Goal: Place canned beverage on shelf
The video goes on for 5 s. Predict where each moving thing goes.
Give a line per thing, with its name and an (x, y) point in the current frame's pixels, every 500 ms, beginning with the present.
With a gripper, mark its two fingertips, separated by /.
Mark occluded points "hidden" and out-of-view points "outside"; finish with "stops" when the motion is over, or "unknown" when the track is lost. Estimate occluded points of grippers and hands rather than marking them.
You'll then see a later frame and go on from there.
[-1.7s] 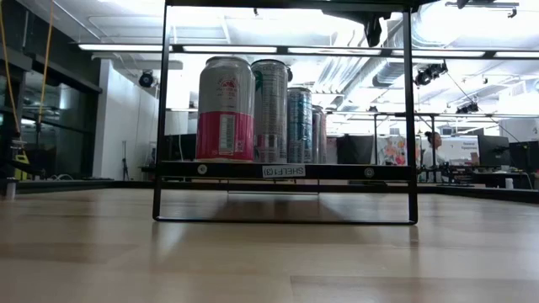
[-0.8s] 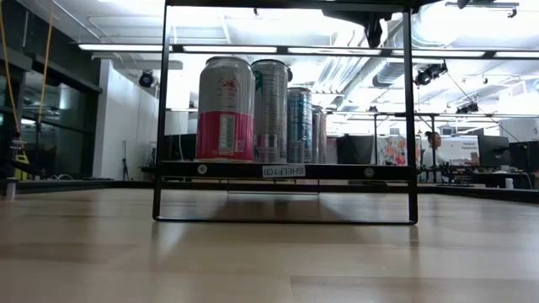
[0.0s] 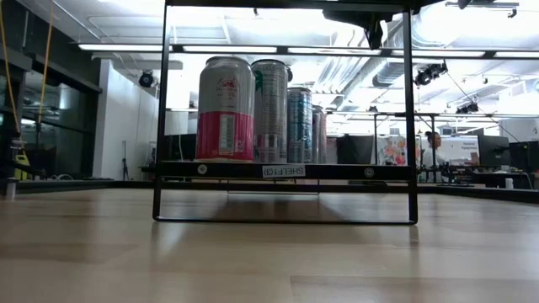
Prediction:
slim silver can with palm tree print: hidden hidden hidden (269, 8) (275, 8) (278, 9) (277, 10) (277, 10) (276, 10) (275, 12) (309, 18)
robot's left gripper: outside outside outside outside outside (255, 5)/outside (254, 7)/outside (253, 8)/outside (253, 8)/outside (252, 12)/outside outside
robot's right gripper: (322, 18)/(322, 18) (321, 8)/(321, 8) outside outside outside (272, 6)/outside (276, 8)/(284, 4) (277, 7)/(285, 3) (276, 7)/(284, 3) (275, 8)/(282, 4) (300, 7)/(307, 4)

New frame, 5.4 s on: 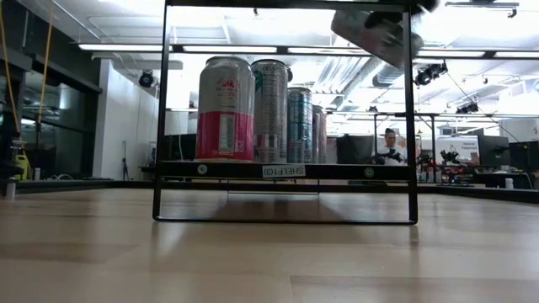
slim silver can with palm tree print: (376, 34) (349, 51) (328, 89) (321, 102) (316, 53) (309, 37) (298, 44) (296, 42) (296, 41) (288, 34) (300, 62)
robot's left gripper: outside (223, 17)/outside (218, 16)/outside (219, 15)/outside (231, 1)/outside (263, 3)/outside (280, 23)/outside (278, 19)/outside (278, 14)/outside (269, 16)/(271, 1) (305, 6)/outside
robot's right gripper: (365, 27)/(373, 32) (345, 34)/(350, 54) (325, 72)/(330, 91) (315, 89)/(320, 108) (318, 30)/(318, 56) (312, 12)/(313, 37) (296, 20)/(300, 40) (294, 17)/(299, 35) (293, 17)/(298, 36) outside/(311, 12) outside

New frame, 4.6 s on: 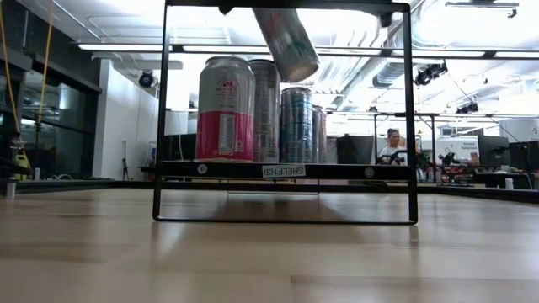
slim silver can with palm tree print: (284, 31) (304, 70) (308, 94) (302, 108) (303, 112) (308, 109) (304, 111) (300, 112) (301, 112) (303, 112) (306, 114)
robot's left gripper: (269, 8)/outside (310, 23)/(314, 9) (304, 63)/(308, 54) (304, 76)/(303, 70) (309, 76)/(300, 74) (311, 75)/(300, 72) (315, 74)/(306, 73) (308, 77)/(297, 76) (309, 76)/(297, 74) (311, 76)/(295, 74) (317, 63)/(302, 62)
robot's right gripper: outside/(324, 3) outside outside/(364, 13) stops

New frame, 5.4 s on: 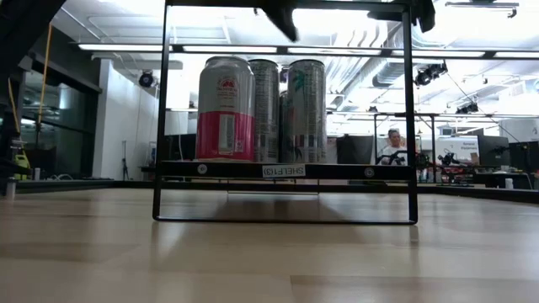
robot's left gripper: (296, 42)/(286, 30) outside outside (186, 28)/outside (175, 98)/(180, 81) (182, 98)/(182, 98) (195, 105)/(195, 105) (210, 114)/(210, 114) (182, 60)/(182, 60) (180, 33)/(180, 33) (182, 38)/(182, 38)
robot's right gripper: outside/(365, 16) (369, 28)/(371, 37) (356, 97)/(356, 98) (325, 120)/(325, 120) (326, 117)/(326, 117) (360, 87)/(360, 87) (360, 85)/(360, 85) (360, 85)/(360, 85) (355, 69)/(355, 69) (343, 46)/(343, 46) outside

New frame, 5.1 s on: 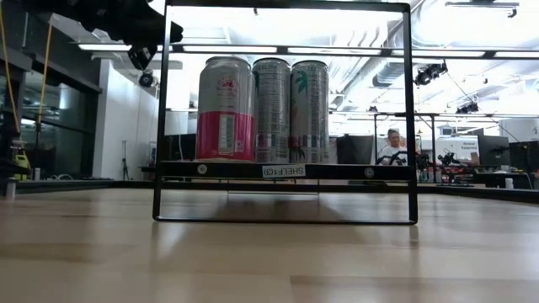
robot's right gripper: outside outside/(384, 5) outside outside outside outside outside (520, 103)/outside (510, 127)/outside (507, 104)/(520, 122) outside/(483, 76)

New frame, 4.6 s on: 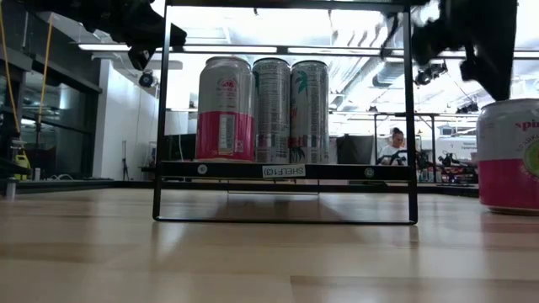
pink and white Spindrift can: (515, 157) (515, 157) (515, 157) (515, 157) (518, 152) (520, 147) (451, 131) (381, 115) (337, 106) (332, 110) (326, 113)
robot's right gripper: (506, 79)/(508, 106) outside/(475, 84) outside/(483, 125) outside/(468, 123) outside/(480, 133) outside/(486, 137) (462, 84)/(457, 97) (361, 59)/(368, 73) (330, 91)/(344, 101) (323, 99)/(342, 109) (320, 99)/(339, 111)

